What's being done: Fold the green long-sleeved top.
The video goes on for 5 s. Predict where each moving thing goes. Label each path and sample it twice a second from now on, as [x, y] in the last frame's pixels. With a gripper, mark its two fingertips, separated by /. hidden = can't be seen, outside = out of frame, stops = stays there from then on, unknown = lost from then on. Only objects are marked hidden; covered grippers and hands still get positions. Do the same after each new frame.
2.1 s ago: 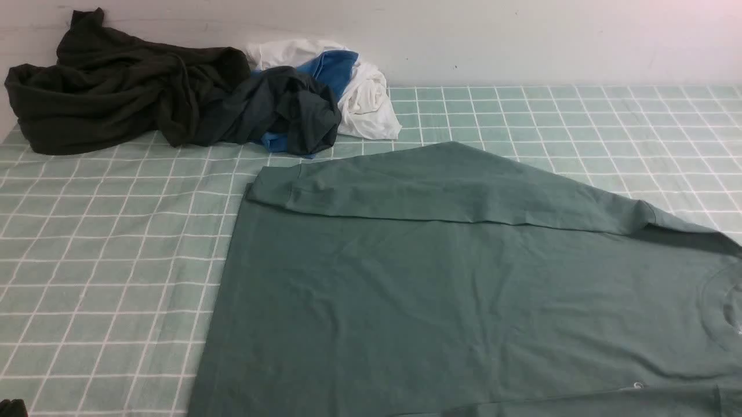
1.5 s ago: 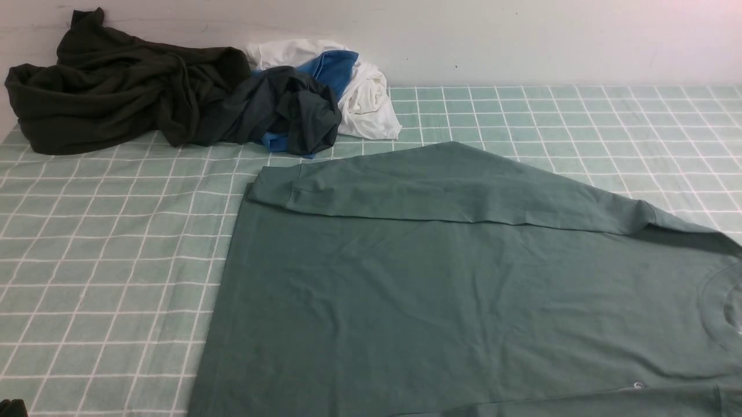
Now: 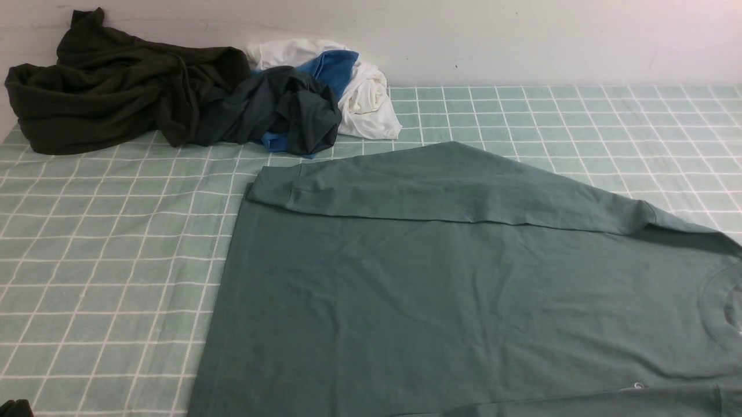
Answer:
robot's left gripper: [18, 414]/[18, 414] [82, 407]/[82, 407] [31, 341]/[31, 341] [118, 357]/[119, 358] outside outside [256, 277]/[257, 279] [262, 243]/[270, 252] [232, 187]/[267, 199] [254, 185]/[286, 191] [269, 189]/[271, 189]
robot's right gripper: outside outside outside outside outside outside outside [728, 381]/[728, 381] [730, 282]/[730, 282] [723, 276]/[723, 276] [720, 278]/[720, 278]

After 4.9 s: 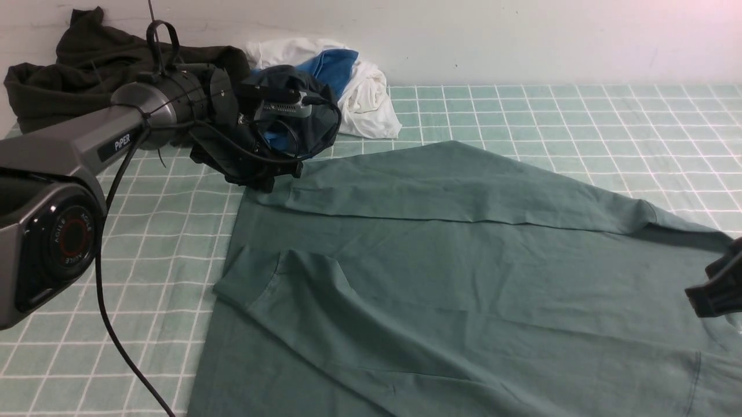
green long-sleeved top: [467, 308] [466, 306] [468, 317] [470, 324] [470, 324] [470, 324] [467, 326] [459, 332] [454, 336] [451, 325] [441, 298]
robot's left gripper: [269, 186]/[272, 187] [265, 141]/[267, 141] [212, 335]/[226, 337] outside outside outside outside outside outside outside outside
robot's right gripper: [720, 278]/[720, 278] [728, 283]/[728, 283] outside outside outside outside outside outside outside outside [655, 406]/[655, 404]

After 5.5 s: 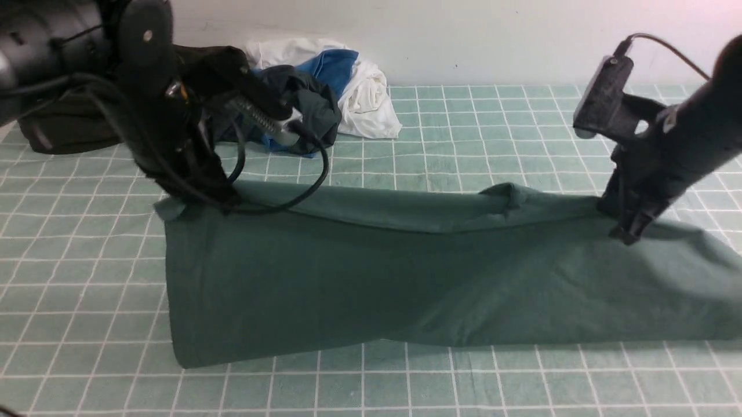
green long-sleeved top: [431, 271] [441, 266] [441, 268] [441, 263] [441, 262] [441, 262] [441, 262] [474, 245] [399, 258] [377, 265] [377, 265]
robot's left gripper: [196, 190]/[198, 191] [235, 166]/[242, 173] [246, 146]/[268, 160] [252, 239]/[252, 239] [214, 330]/[214, 330] [214, 327]/[214, 327] [214, 327]/[214, 327] [176, 250]/[176, 250] [52, 177]/[52, 177] outside outside
robot's right gripper: [604, 210]/[605, 208] [580, 199]/[591, 190] [507, 212]/[533, 204] [493, 183]/[516, 179] [697, 191]/[721, 191] [726, 274]/outside [707, 297]/outside outside [360, 175]/[362, 174] [252, 200]/[292, 186] [417, 174]/[429, 165]

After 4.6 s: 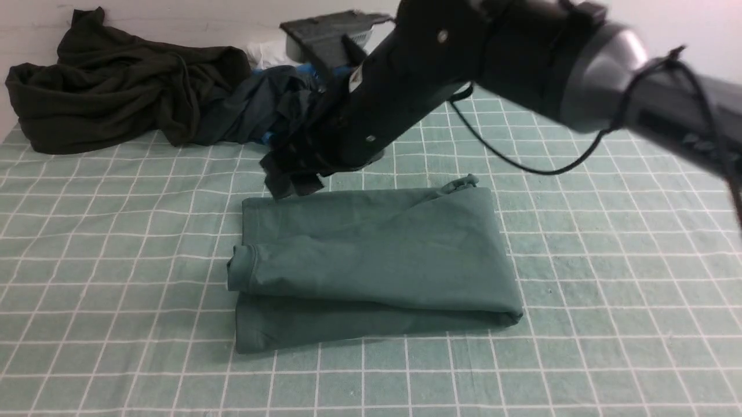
robot's left gripper: outside outside outside outside outside outside outside outside [1, 400]/[1, 400] [5, 413]/[5, 413] [5, 413]/[5, 413]
robot's right gripper: [269, 189]/[310, 172] [477, 176]/[481, 174] [687, 289]/[687, 289] [697, 284]/[697, 284] outside outside stops

